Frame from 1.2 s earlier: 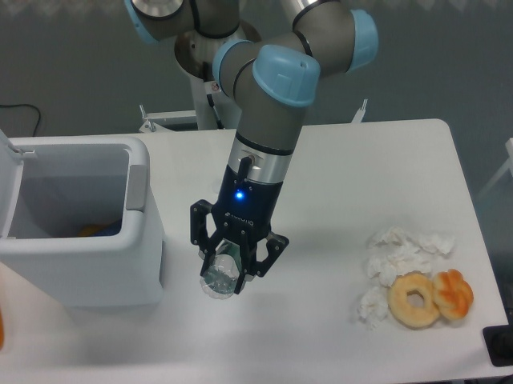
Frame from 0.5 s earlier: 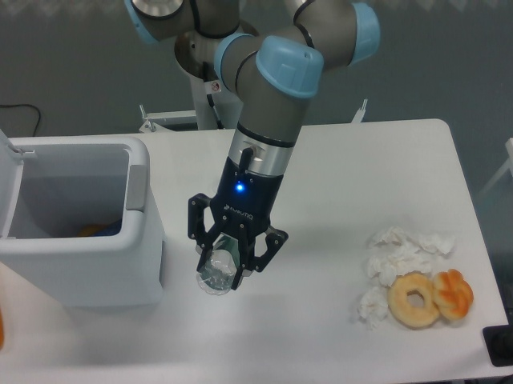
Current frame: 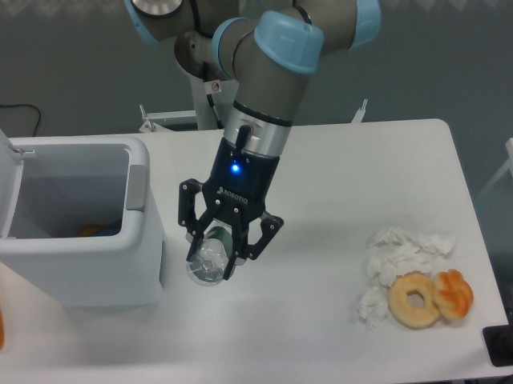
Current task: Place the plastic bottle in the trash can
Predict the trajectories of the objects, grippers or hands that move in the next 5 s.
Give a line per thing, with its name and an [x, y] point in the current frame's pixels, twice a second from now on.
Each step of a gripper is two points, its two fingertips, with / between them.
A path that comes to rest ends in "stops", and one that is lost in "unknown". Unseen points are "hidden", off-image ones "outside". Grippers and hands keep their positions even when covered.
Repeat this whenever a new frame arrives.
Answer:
clear plastic bottle with green label: [213, 250] [208, 234] [186, 204] [161, 175] [131, 153] [84, 160] [59, 171] [48, 187] [47, 193] [49, 197] [51, 198]
gripper: [228, 274]/[194, 258] [225, 256]/[189, 238] [219, 214]/[180, 196] [196, 176]/[155, 158] [144, 169]/[105, 147] [92, 170]/[56, 145] [60, 188]/[28, 161] [48, 207]/[19, 179] [46, 213]/[18, 185] [51, 216]/[25, 188] [55, 218]/[28, 190]

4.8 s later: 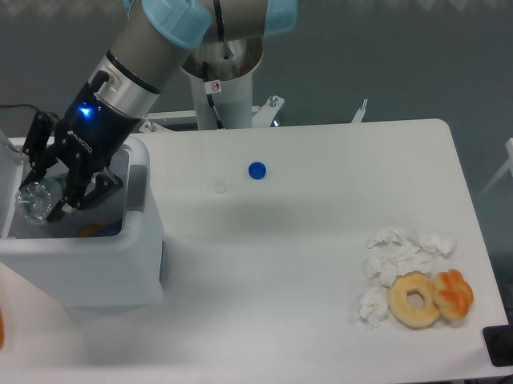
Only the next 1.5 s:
clear plastic bottle with green label: [50, 198] [52, 198] [81, 226] [71, 230]
gripper: [55, 218]/[28, 190] [56, 219]/[30, 191] [63, 220]/[28, 183] [102, 222]/[57, 180]

